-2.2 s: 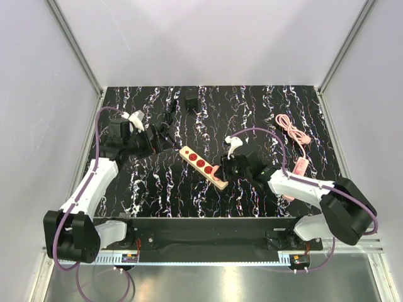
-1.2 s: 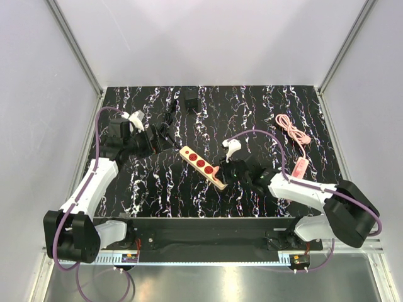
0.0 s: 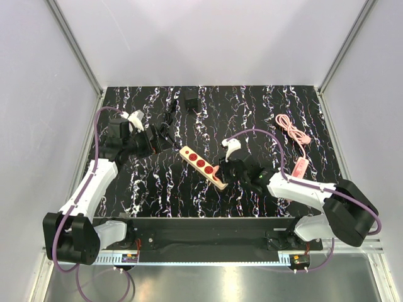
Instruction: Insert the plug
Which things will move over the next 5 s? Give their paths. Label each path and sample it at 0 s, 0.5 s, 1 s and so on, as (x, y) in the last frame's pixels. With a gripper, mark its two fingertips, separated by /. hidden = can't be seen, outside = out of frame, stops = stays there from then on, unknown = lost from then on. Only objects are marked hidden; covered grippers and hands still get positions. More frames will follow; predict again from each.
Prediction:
pink plug: (217, 171) (217, 170) (217, 170) (216, 171) (215, 173) (215, 174) (215, 175) (214, 175) (210, 173) (200, 164) (196, 163)
robot's left gripper: (156, 151)/(172, 146) (156, 151)/(172, 146) (156, 151)/(172, 146) (156, 151)/(172, 146) (156, 150)/(172, 146) (157, 151)/(172, 146) (157, 151)/(172, 146) (158, 152)/(173, 148) (169, 154)/(182, 150) (179, 153)/(188, 151) (189, 162)/(196, 158)
robot's right gripper: (218, 174)/(222, 172) (217, 172)/(222, 170) (216, 173)/(221, 171) (215, 174)/(220, 172) (214, 176)/(219, 174) (212, 177)/(217, 175) (212, 177)/(217, 175) (212, 175)/(217, 174) (207, 177)/(212, 174) (198, 167)/(203, 163) (194, 166)/(199, 161)

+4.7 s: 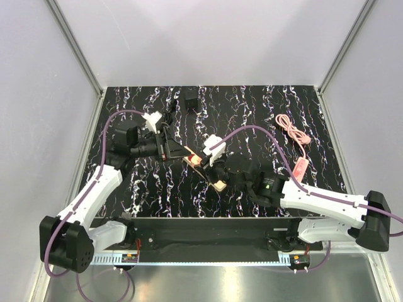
pink plug: (196, 161) (195, 164) (199, 162) (201, 155) (195, 155) (197, 156) (195, 160) (196, 173) (197, 175) stops
robot's left gripper: (184, 156)/(191, 153) (192, 162)/(196, 159) (193, 163)/(197, 160) (190, 147)/(193, 151) (194, 150)/(193, 156) (195, 149)/(192, 155) (195, 156)/(193, 160) (198, 168)/(196, 171) (198, 171)/(196, 174) stops
robot's right gripper: (196, 165)/(201, 161) (195, 168)/(199, 163) (197, 172)/(201, 167) (200, 156)/(205, 153) (192, 156)/(195, 154) (197, 158)/(199, 154) (195, 162)/(199, 157) (191, 174)/(198, 165) (193, 183)/(199, 174) stops

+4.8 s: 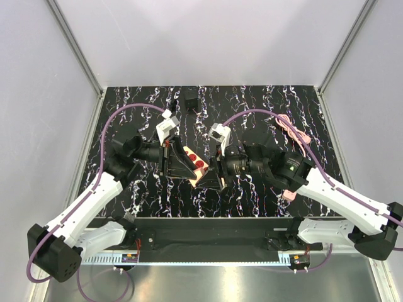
pink plug: (198, 177) (199, 176) (208, 173) (213, 174) stops
robot's left gripper: (199, 173)/(197, 176) (200, 172)/(198, 176) (171, 140)/(182, 139) (139, 147)/(157, 143) (136, 151)/(155, 147) (136, 151)/(155, 147) (136, 151)/(155, 146) (135, 151)/(154, 146) (134, 151)/(154, 146) (137, 149)/(156, 144) (139, 149)/(157, 144)
robot's right gripper: (196, 184)/(201, 177) (198, 183)/(201, 178) (209, 177)/(213, 173) (218, 183)/(222, 179) (217, 179)/(221, 174) (216, 179)/(220, 175) (215, 180)/(220, 176) (215, 182)/(220, 178) (215, 181)/(219, 177) (208, 178)/(222, 162) (201, 106)/(221, 98)

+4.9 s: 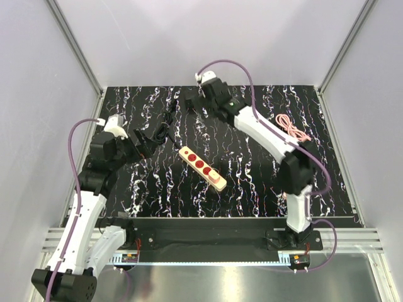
black cube plug adapter: (191, 101) (191, 101) (191, 101) (190, 101) (187, 103) (186, 104) (186, 104) (186, 104) (188, 103) (196, 112) (201, 125)
robot's left gripper: (138, 149)/(157, 144) (139, 147)/(158, 141) (142, 147)/(160, 140) (143, 148)/(161, 142) (142, 149)/(160, 143) (143, 141)/(161, 134) (156, 102)/(166, 97) (174, 96)/(176, 95) (180, 93)/(183, 92) (188, 110)/(191, 108) (188, 117)/(195, 115)
robot's right gripper: (203, 114)/(223, 105) (193, 94)/(211, 91) (190, 91)/(204, 91) (187, 95)/(197, 96) (188, 98)/(192, 99) (201, 124)/(207, 124) (189, 88)/(198, 89) (193, 91)/(200, 94) (193, 95)/(199, 98) (200, 106)/(205, 108) (204, 127)/(214, 128)

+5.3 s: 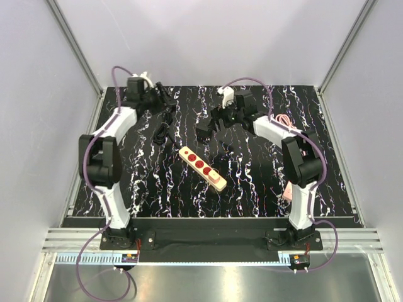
black cube plug adapter: (203, 131) (203, 131) (202, 131) (203, 126) (199, 118) (189, 111) (187, 108) (187, 107) (186, 108) (184, 114) (181, 130)
robot's left gripper: (167, 108)/(177, 103) (169, 126)/(178, 119) (169, 126)/(178, 119) (167, 126)/(178, 118) (170, 108)/(181, 110) (166, 105)/(175, 113) (174, 107)/(182, 112) (181, 107)/(186, 110) (181, 107)/(185, 110) (179, 114)/(186, 116) (173, 136)/(185, 141)
robot's right gripper: (209, 125)/(221, 117) (208, 132)/(216, 120) (205, 134)/(212, 122) (205, 131)/(211, 122) (187, 120)/(199, 107) (182, 120)/(198, 107) (181, 116)/(198, 105) (179, 116)/(196, 105) (179, 117)/(195, 106) (192, 144)/(214, 128) (236, 167)/(254, 160)

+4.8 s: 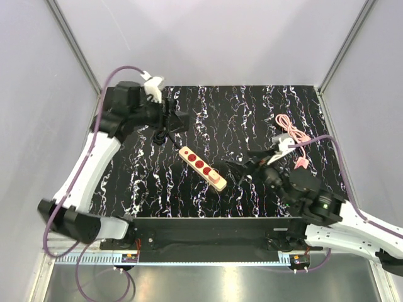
pink plug: (214, 176) (214, 176) (214, 176) (214, 176) (214, 176) (214, 176) (214, 176) (214, 176) (215, 176) (216, 162) (206, 152)
black cube plug adapter: (179, 122) (184, 147) (187, 152) (188, 153) (188, 152) (187, 143) (184, 133) (183, 133) (186, 140) (185, 153) (183, 166)
robot's left gripper: (172, 121)/(183, 124) (179, 146)/(188, 153) (183, 149)/(192, 156) (186, 150)/(194, 157) (185, 149)/(193, 156) (185, 143)/(194, 150) (165, 130)/(177, 132) (182, 131)/(192, 132) (183, 139)/(194, 140) (179, 151)/(190, 152) (179, 166)/(191, 168)
robot's right gripper: (225, 160)/(245, 151) (243, 172)/(262, 166) (251, 170)/(269, 165) (256, 167)/(274, 164) (259, 168)/(277, 165) (256, 167)/(275, 166) (228, 179)/(232, 178) (218, 200)/(218, 200) (218, 192)/(218, 193) (224, 175)/(225, 176) (212, 140)/(213, 140)

